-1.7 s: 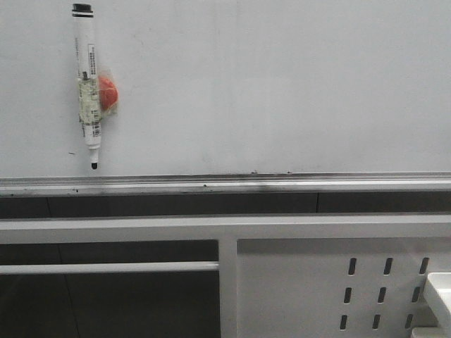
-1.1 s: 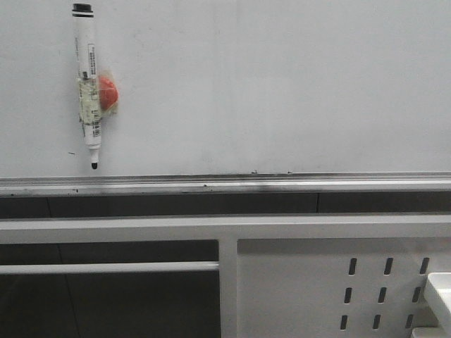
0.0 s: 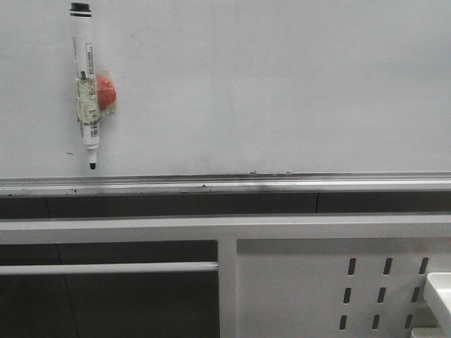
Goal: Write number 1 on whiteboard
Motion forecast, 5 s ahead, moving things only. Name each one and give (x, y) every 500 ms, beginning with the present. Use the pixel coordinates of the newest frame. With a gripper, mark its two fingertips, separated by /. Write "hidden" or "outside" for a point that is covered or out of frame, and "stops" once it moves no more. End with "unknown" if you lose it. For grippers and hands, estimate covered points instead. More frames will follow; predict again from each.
white marker with taped red magnet: (89, 87) (89, 87) (89, 87) (89, 87) (89, 87) (93, 86) (119, 86) (168, 111) (211, 127) (250, 113) (256, 108)
left gripper: outside outside outside outside (78, 142)/(39, 189) (131, 149)/(121, 185) (145, 142)/(139, 189) (168, 156)/(163, 207) (179, 156)/(193, 186) (212, 139)/(226, 175) (213, 111)/(230, 161)
right gripper: outside outside outside outside outside outside outside outside (362, 88)/(373, 38) (252, 107)/(258, 83) (255, 104)/(260, 82)

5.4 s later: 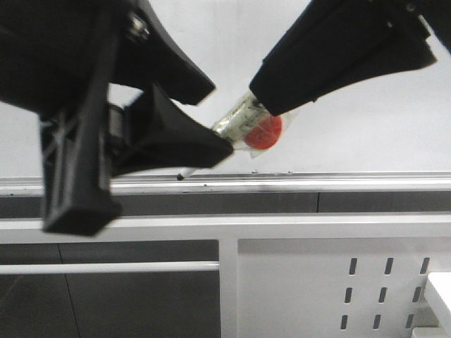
white marker with taped red magnet: (259, 105) (260, 31) (264, 3) (269, 4) (274, 6) (265, 73) (240, 146) (214, 169) (208, 94) (193, 83) (193, 85)
left gripper: (213, 88)/(232, 149) outside outside outside outside outside outside outside (59, 85)/(70, 129) (135, 113)/(146, 153) (147, 118)/(156, 156)
right gripper: (261, 101)/(266, 79) outside outside outside (288, 4)/(289, 0) (274, 72)/(271, 60) (243, 149)/(242, 128) (213, 171)/(218, 147) (210, 88)/(213, 69) (196, 72)/(200, 57) (196, 73)/(200, 58)

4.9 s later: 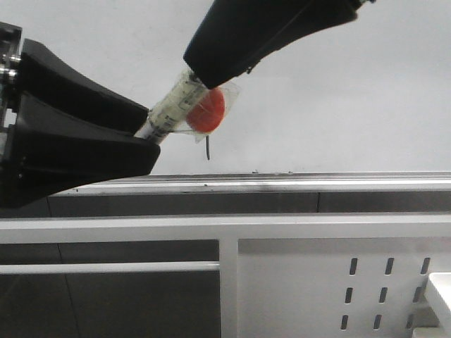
white marker with taped red magnet: (193, 85) (192, 82) (190, 79) (187, 73) (147, 69) (16, 45) (28, 111) (51, 85) (53, 105) (54, 90) (51, 92)
left gripper: (147, 118)/(156, 158) (146, 118)/(156, 150) (146, 117)/(156, 145) (147, 114)/(158, 141) (112, 122)/(122, 143) (14, 108)/(23, 113) (25, 162)/(32, 167) (56, 137)/(24, 174) (64, 156)/(37, 186) (76, 142)/(53, 167) (73, 146)/(46, 174)
right gripper: (197, 74)/(200, 58) (195, 71)/(199, 55) (188, 67)/(200, 51) (148, 58)/(218, 39) outside outside outside outside outside outside outside

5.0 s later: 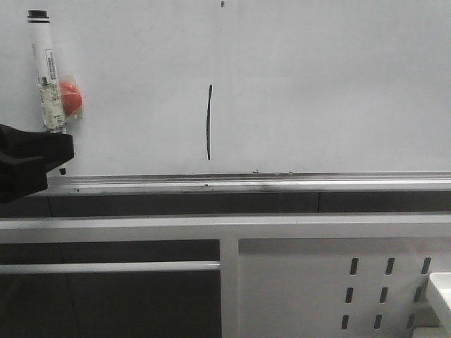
left gripper: (73, 146)/(46, 174) (78, 152)/(41, 183) (6, 113)/(0, 155) outside outside outside outside outside outside outside outside

